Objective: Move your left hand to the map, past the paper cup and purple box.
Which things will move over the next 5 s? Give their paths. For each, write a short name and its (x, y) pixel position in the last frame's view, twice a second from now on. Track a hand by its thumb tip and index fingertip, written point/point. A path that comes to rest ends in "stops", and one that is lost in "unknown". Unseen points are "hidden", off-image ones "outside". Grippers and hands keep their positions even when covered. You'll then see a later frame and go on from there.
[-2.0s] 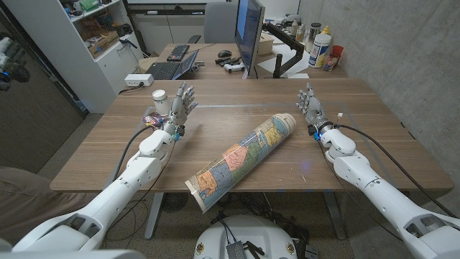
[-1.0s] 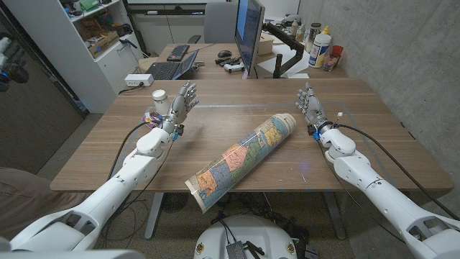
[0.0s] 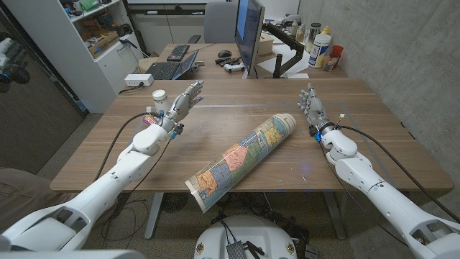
left robot hand: (197, 86)/(203, 81) (198, 86)/(202, 80) (200, 84)/(203, 79) (203, 83)/(206, 78) (209, 86)/(213, 80) (215, 89)/(221, 82) (223, 93)/(228, 83) (228, 97)/(233, 84) (231, 102)/(236, 87) (235, 108)/(242, 92) (238, 114)/(246, 96)

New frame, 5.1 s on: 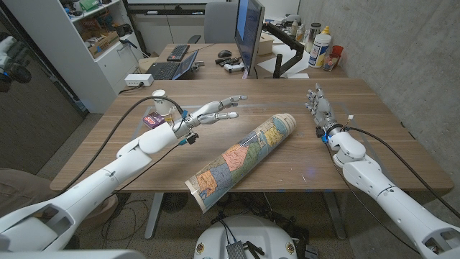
left robot hand: (238, 115)/(247, 97) (239, 121)/(250, 100) (241, 126)/(252, 103) (243, 131)/(254, 108) (242, 137)/(255, 112) (242, 142)/(256, 116) (241, 147)/(257, 119) (241, 150)/(257, 121) (241, 152)/(258, 123) (241, 156)/(260, 126) (241, 161)/(262, 130)

